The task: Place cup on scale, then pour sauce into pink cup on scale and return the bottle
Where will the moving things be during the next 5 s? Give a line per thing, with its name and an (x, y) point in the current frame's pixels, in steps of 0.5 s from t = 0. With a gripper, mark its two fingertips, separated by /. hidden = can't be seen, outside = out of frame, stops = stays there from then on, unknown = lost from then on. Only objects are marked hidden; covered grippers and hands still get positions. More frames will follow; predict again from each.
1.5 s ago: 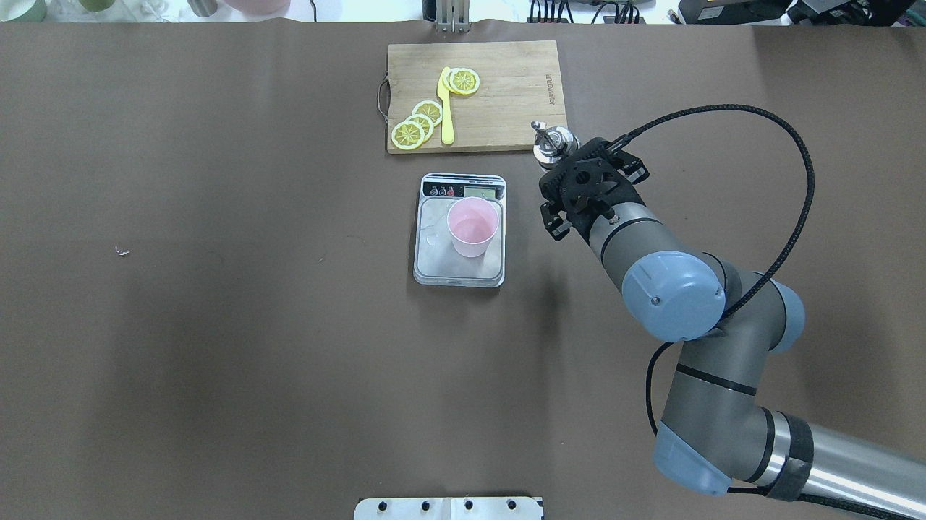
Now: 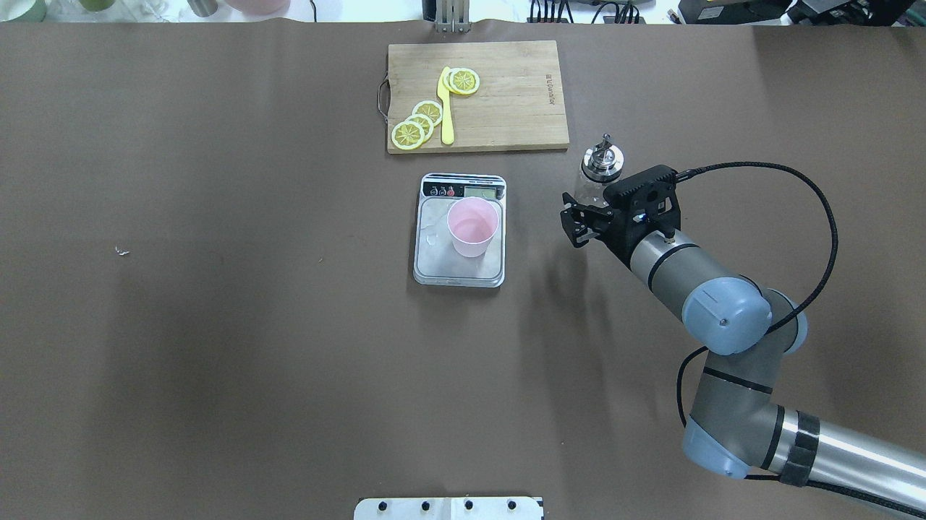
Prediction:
clear glass sauce bottle with metal spout: (592, 188) (612, 192) (632, 203) (637, 206) (637, 209) (636, 214) (635, 216) stops
robot's right gripper: (566, 194)/(601, 180) (580, 195)/(614, 184) (599, 206)/(633, 195) (605, 210)/(638, 199) (605, 213)/(639, 202) (604, 217)/(637, 206) (604, 219)/(637, 208) (603, 219)/(636, 208) (599, 222)/(643, 207) (601, 224)/(648, 208) (614, 232)/(661, 215)

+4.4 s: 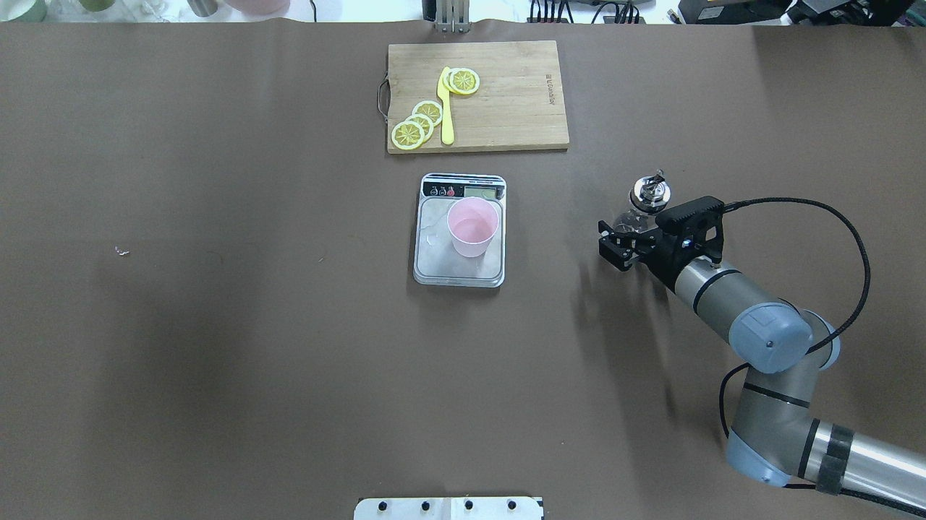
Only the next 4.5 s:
robot's right gripper: (600, 224)/(647, 208) (609, 227)/(656, 211) (624, 248)/(672, 231) (675, 269)/(724, 250) (739, 238)/(790, 222) (814, 175)/(859, 165) (881, 154)/outside outside outside outside

